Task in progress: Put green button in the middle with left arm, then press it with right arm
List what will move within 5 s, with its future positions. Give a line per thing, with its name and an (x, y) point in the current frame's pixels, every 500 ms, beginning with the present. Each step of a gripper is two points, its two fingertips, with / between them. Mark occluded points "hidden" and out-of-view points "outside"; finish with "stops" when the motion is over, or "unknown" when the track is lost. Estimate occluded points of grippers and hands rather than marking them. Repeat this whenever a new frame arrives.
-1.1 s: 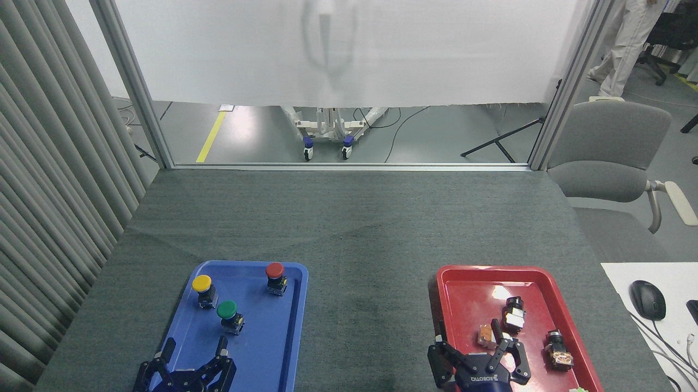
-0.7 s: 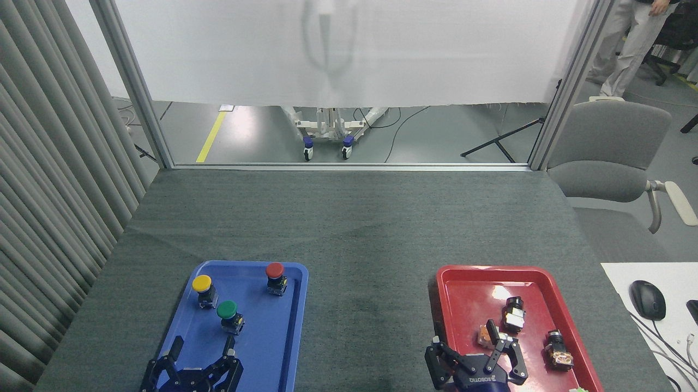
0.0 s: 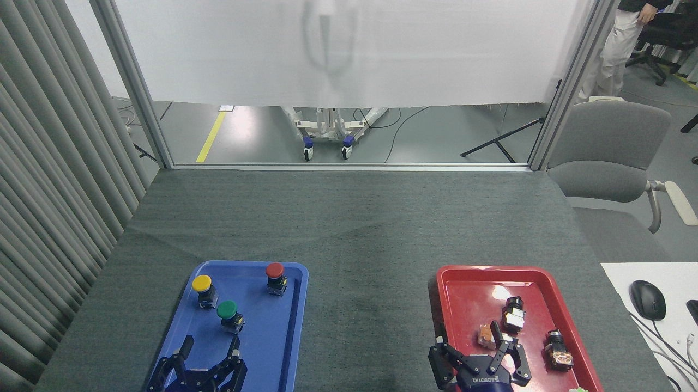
green push button: (230, 318) (230, 318) (230, 318) (228, 317) (275, 307) (354, 291) (379, 318) (384, 330) stops
robot's left gripper: (190, 333)/(233, 333) (200, 328)/(244, 330) (204, 321)/(244, 323) (215, 314)/(241, 315) (243, 309)/(243, 309) (361, 290)/(361, 290) (383, 317)/(384, 318) (370, 315)/(404, 342) (273, 303)/(318, 316) (145, 325)/(197, 323) (140, 302)/(191, 305)

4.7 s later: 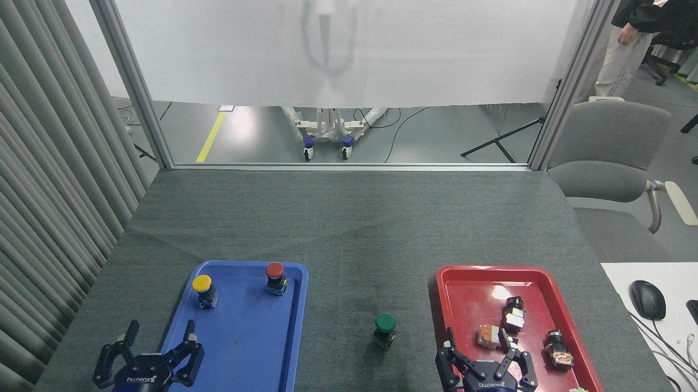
robot's left gripper: (134, 317)/(186, 315) (145, 299)/(195, 302) (152, 302)/(200, 306) (151, 305)/(200, 309) (151, 308)/(199, 311) stops
robot's right gripper: (498, 329)/(450, 329) (498, 332)/(450, 332) (498, 335)/(450, 335) (501, 336)/(453, 335) (502, 337)/(453, 336) (503, 336)/(454, 334) (502, 336)/(453, 335) (491, 331)/(447, 332) (418, 301)/(418, 301) (382, 303)/(382, 303) (383, 318)/(383, 318)

